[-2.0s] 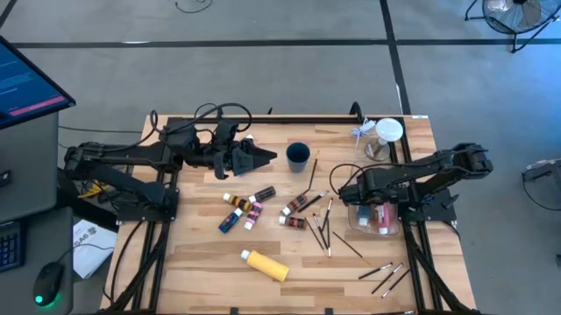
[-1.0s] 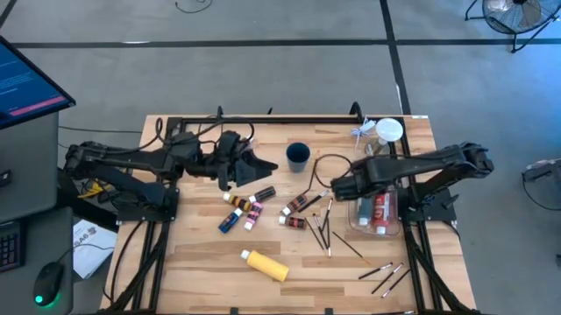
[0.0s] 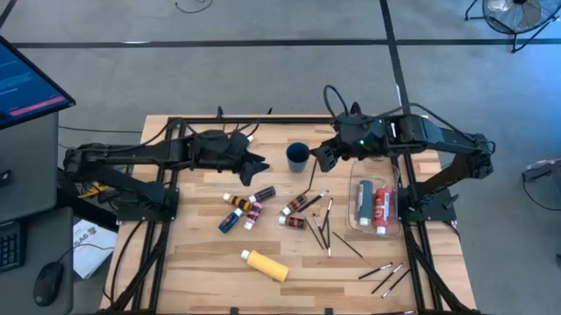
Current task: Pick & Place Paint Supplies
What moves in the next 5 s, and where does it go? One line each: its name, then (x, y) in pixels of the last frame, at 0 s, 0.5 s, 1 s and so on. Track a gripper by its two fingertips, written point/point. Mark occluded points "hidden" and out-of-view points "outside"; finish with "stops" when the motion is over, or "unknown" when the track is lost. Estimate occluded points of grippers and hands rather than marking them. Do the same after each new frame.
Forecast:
robot's left gripper: (265, 160)/(269, 165) (259, 171)/(264, 174) (270, 169)/(273, 172) (271, 192)/(271, 196) (272, 190)/(273, 194) (273, 187)/(275, 191) (274, 190)/(275, 193) (274, 191)/(275, 194) (274, 190)/(275, 193) (274, 192)/(274, 194) (274, 195)/(274, 198)
robot's right gripper: (311, 149)/(322, 142) (328, 179)/(330, 165) (325, 200)/(328, 187) (339, 241)/(347, 230) (359, 285)/(368, 275) (371, 274)/(380, 265) (367, 271)/(374, 262) (367, 275)/(370, 270) (362, 271)/(369, 262) (359, 267)/(368, 258) (366, 268)/(374, 260)

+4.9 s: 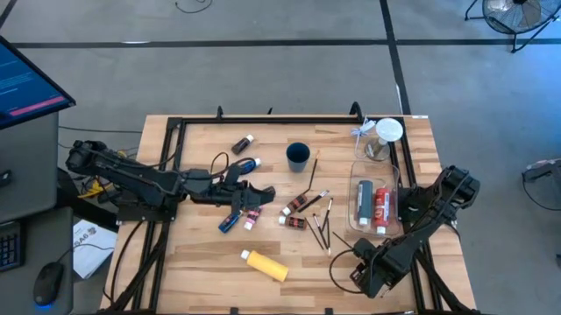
thin brown paintbrush: (352, 249) (352, 249) (352, 249) (352, 249) (350, 249) (343, 251) (340, 254) (339, 255) (336, 253) hidden (321, 291)
black paintbrush with silver ferrule: (329, 237) (329, 237) (329, 237) (329, 237) (329, 237) (324, 237) hidden hidden hidden hidden (316, 234)
robot's left gripper: (274, 196)/(274, 198) (274, 194)/(274, 197) (274, 194)/(274, 196) (276, 201)/(276, 205) (310, 229)/(311, 237) (319, 229)/(320, 237) (323, 233)/(322, 245) (334, 247)/(332, 261) (331, 244)/(330, 256) (325, 255)/(325, 255) (331, 254)/(331, 254)
robot's right gripper: (366, 268)/(374, 260) (367, 265)/(372, 260) (368, 262)/(369, 261) (368, 262)/(368, 262) (368, 264)/(368, 264) (363, 268)/(363, 268) (359, 269)/(359, 269) (358, 269)/(358, 269) (357, 265)/(357, 265) (355, 264)/(355, 264) (348, 248)/(348, 248)

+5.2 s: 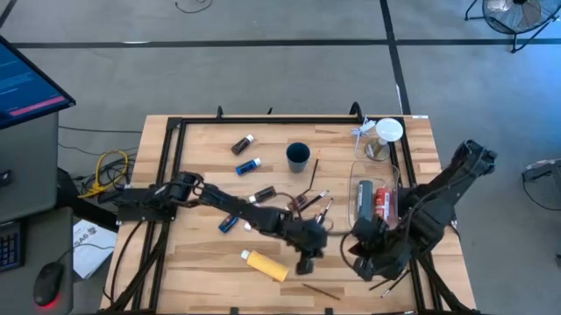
thin brown paintbrush: (321, 291) (319, 301) (322, 293) (324, 286) (327, 279) stops
robot's left gripper: (320, 263)/(320, 263) (292, 303)/(292, 303) (299, 302)/(299, 302) (306, 288)/(306, 288) (309, 285)/(307, 290) (315, 269)/(312, 280) stops
robot's right gripper: (351, 252)/(351, 252) (346, 301)/(346, 301) (346, 300)/(346, 300) (349, 305)/(349, 303) (344, 286)/(345, 279) (344, 283)/(346, 274) (345, 284)/(346, 271) (349, 283)/(350, 273) (351, 284)/(351, 277) stops

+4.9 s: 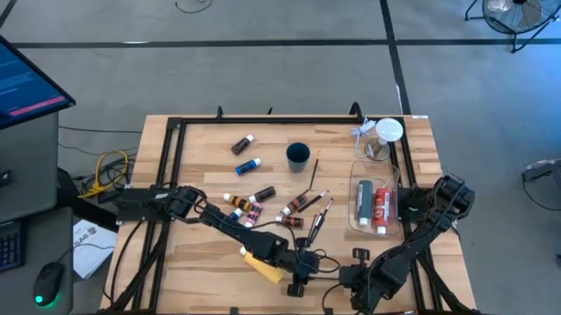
thin brown paintbrush: (328, 278) (328, 277) (328, 275) (326, 273) (325, 266) (324, 262) (324, 260) (320, 269) (310, 293) (308, 301) (308, 304)
robot's left gripper: (315, 269)/(314, 279) (316, 270)/(315, 280) (316, 270)/(315, 279) (318, 265)/(317, 275) (319, 267)/(318, 277) (319, 268)/(318, 278) (319, 271)/(319, 274) (317, 277)/(317, 277) (318, 270)/(318, 270) (303, 281)/(303, 282) (297, 265)/(296, 266)
robot's right gripper: (350, 283)/(350, 280) (349, 279)/(349, 279) (348, 279)/(348, 279) (347, 279)/(347, 279) (345, 276)/(345, 276) (344, 275)/(344, 275) (344, 275)/(344, 275) (344, 275)/(344, 275) (339, 262)/(340, 258) (340, 289)/(340, 285) (334, 287)/(335, 283)

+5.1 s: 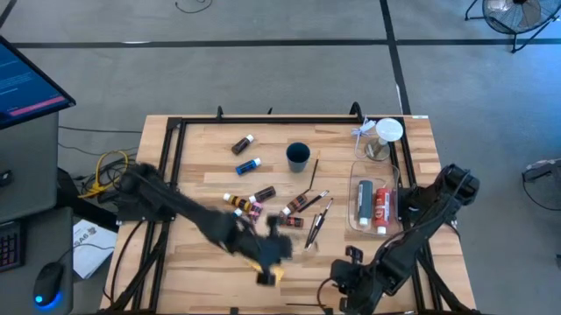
robot's left gripper: (292, 249)/(292, 250) (215, 231)/(215, 232) (199, 265)/(199, 265) (208, 261)/(208, 261) (209, 261)/(209, 261) (226, 254)/(226, 254) (251, 265)/(251, 265) (214, 292)/(214, 292) (178, 299)/(178, 299) (179, 298)/(179, 298) (187, 295)/(187, 295)
robot's right gripper: (332, 284)/(333, 280) (319, 268)/(320, 264) (315, 264)/(316, 260) stops

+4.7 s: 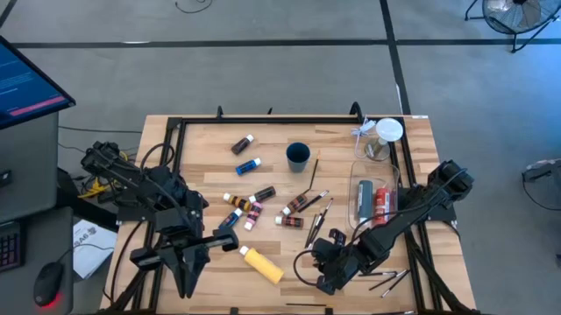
thin brown paintbrush: (308, 305) (308, 305) (308, 305) (308, 305) (308, 305) (308, 305) (308, 303) (307, 299) (307, 293) (306, 285) (306, 276)
robot's left gripper: (182, 298)/(182, 298) (220, 274)/(220, 274) (259, 247)/(259, 247) (259, 247)/(259, 247) (257, 249)/(257, 249) (266, 240)/(266, 240) (266, 245)/(266, 245) stops
robot's right gripper: (314, 265)/(315, 261) (314, 266)/(315, 262) (315, 263)/(315, 262) (304, 266)/(304, 265) (323, 304)/(323, 303) (331, 311)/(330, 310) (331, 307)/(331, 307) (332, 299)/(332, 299) (326, 292)/(326, 292) (325, 302)/(325, 302) (329, 303)/(329, 301)

